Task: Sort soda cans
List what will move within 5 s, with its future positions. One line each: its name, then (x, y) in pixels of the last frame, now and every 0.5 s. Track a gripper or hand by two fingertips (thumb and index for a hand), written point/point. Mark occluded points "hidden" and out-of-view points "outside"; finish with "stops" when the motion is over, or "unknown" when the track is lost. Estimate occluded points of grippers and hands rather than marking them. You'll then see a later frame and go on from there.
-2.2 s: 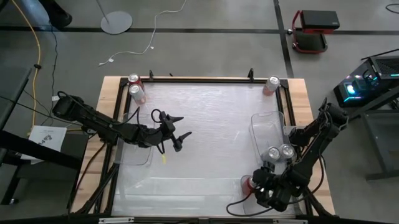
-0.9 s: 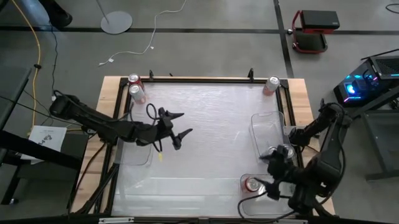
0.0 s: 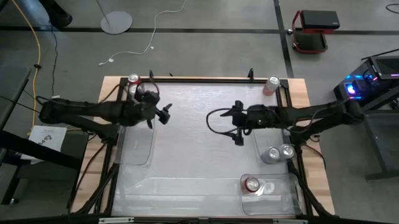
robot's left gripper: (159, 93)/(170, 103) (135, 89)/(148, 92) (132, 77)/(145, 79) (132, 77)/(145, 79) (132, 76)/(144, 76) (128, 74)/(141, 74) (126, 74)/(138, 75) (128, 76)/(140, 76) (131, 77)/(143, 79) (132, 73)/(144, 76) (128, 70)/(141, 72)
robot's right gripper: (220, 133)/(220, 117) (217, 131)/(218, 114) (219, 137)/(217, 121) (220, 145)/(217, 128) (221, 150)/(218, 133) stops

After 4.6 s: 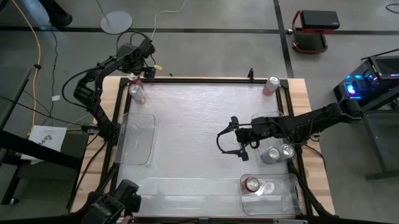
red soda can: (136, 82) (136, 82) (136, 82) (136, 82) (136, 82) (137, 82) (137, 81) (143, 79) (153, 76) (174, 88) (204, 132)
hand on the left: (130, 217)/(123, 221) (131, 211)/(123, 218) (133, 212)/(123, 219) (135, 211)/(123, 218) (136, 210)/(123, 217) (135, 211)/(123, 217) (133, 213)/(122, 218) outside outside outside outside
robot's left gripper: (131, 73)/(143, 76) (128, 69)/(141, 71) (126, 77)/(139, 78) (129, 79)/(142, 80) (131, 77)/(143, 78) (130, 77)/(143, 78) (131, 78)/(142, 79) (131, 77)/(142, 79) (138, 72)/(149, 75) (164, 78)/(173, 86) (199, 126)/(205, 137)
robot's right gripper: (221, 152)/(217, 135) (221, 152)/(217, 135) (221, 152)/(217, 136) (222, 154)/(217, 137) (222, 154)/(217, 137) (221, 153)/(217, 136) (221, 153)/(217, 136) (221, 153)/(217, 136) (234, 149)/(231, 131) (252, 159)/(249, 143) (256, 162)/(254, 146)

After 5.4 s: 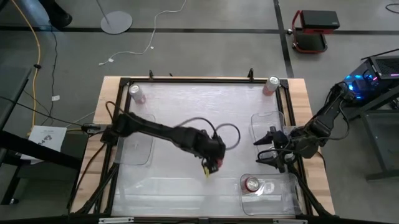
red soda can: (216, 160) (210, 160) (209, 161) (209, 161) (209, 161) (211, 160) (222, 168) (253, 200) (264, 199) (261, 198) (256, 200)
robot's left gripper: (211, 148)/(214, 160) (207, 150)/(210, 163) (206, 151)/(210, 166) (188, 136)/(195, 152) (168, 135)/(178, 148) (168, 135)/(178, 148) (173, 137)/(183, 150) stops
robot's right gripper: (256, 161)/(254, 145) (255, 159)/(253, 143) (251, 163)/(249, 146) (225, 166)/(222, 149) (209, 168)/(207, 151) (206, 168)/(206, 156) (221, 172)/(220, 158) (251, 208)/(251, 193) (260, 201)/(265, 190) (254, 202)/(260, 191) (249, 205)/(254, 192)

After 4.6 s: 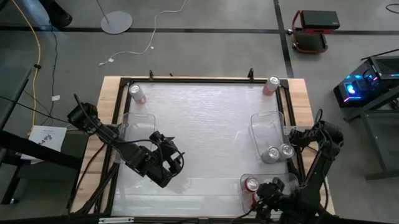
red soda can: (260, 198) (256, 200) (254, 200) stops
robot's left gripper: (175, 138)/(184, 151) (175, 137)/(184, 151) (175, 137)/(184, 151) (175, 137)/(184, 151) (175, 139)/(184, 153) (175, 137)/(184, 151) (178, 123)/(186, 135) (186, 109)/(193, 122) (187, 105)/(194, 118) stops
robot's right gripper: (252, 204)/(258, 192) (248, 205)/(254, 192) (246, 206)/(251, 193) (245, 207)/(251, 191) (247, 208)/(253, 191) (249, 199)/(252, 179) (237, 144)/(243, 128) (246, 101)/(256, 90) (265, 84)/(278, 79) (263, 82)/(276, 77) (264, 82)/(276, 76)

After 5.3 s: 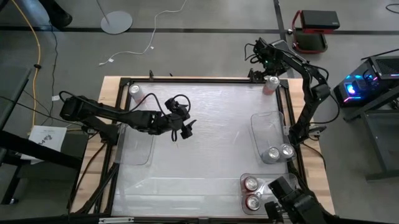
silver and pink soda can: (271, 86) (272, 86) (272, 86) (273, 86) (273, 86) (273, 86) (272, 86) (269, 84) (265, 83) (260, 83) (260, 87)
hand on the right: outside (278, 222)/(294, 221) outside outside outside (276, 220)/(288, 220) (274, 220)/(287, 220) (272, 219)/(287, 220) (273, 220)/(286, 220) (274, 222)/(285, 219) outside
robot's right gripper: (265, 81)/(278, 76) (267, 85)/(280, 80) (266, 86)/(279, 81) (270, 85)/(284, 80) (271, 84)/(284, 81) (270, 83)/(284, 80) (267, 85)/(280, 82) (263, 87)/(275, 84) (264, 87)/(275, 84) (263, 87)/(273, 83) (266, 90)/(276, 84)

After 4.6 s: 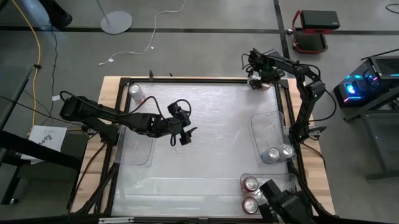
silver and pink soda can: (260, 83) (259, 88) (260, 92) (261, 94) (261, 96) (261, 97) (256, 96) (256, 98) stops
hand on the right: (274, 222)/(285, 219) outside outside outside outside (273, 219)/(282, 210) (272, 219)/(279, 209) (272, 218)/(280, 208) (272, 218)/(280, 207) (273, 220)/(279, 210) (279, 222)/(289, 218)
robot's right gripper: (263, 88)/(273, 83) (267, 89)/(276, 84) (254, 91)/(259, 82) (258, 99)/(259, 89) (258, 102)/(258, 93) (256, 102)/(257, 93) (253, 100)/(253, 91) (251, 100)/(252, 91) (254, 102)/(255, 92) (253, 104)/(254, 95) (250, 103)/(251, 95)

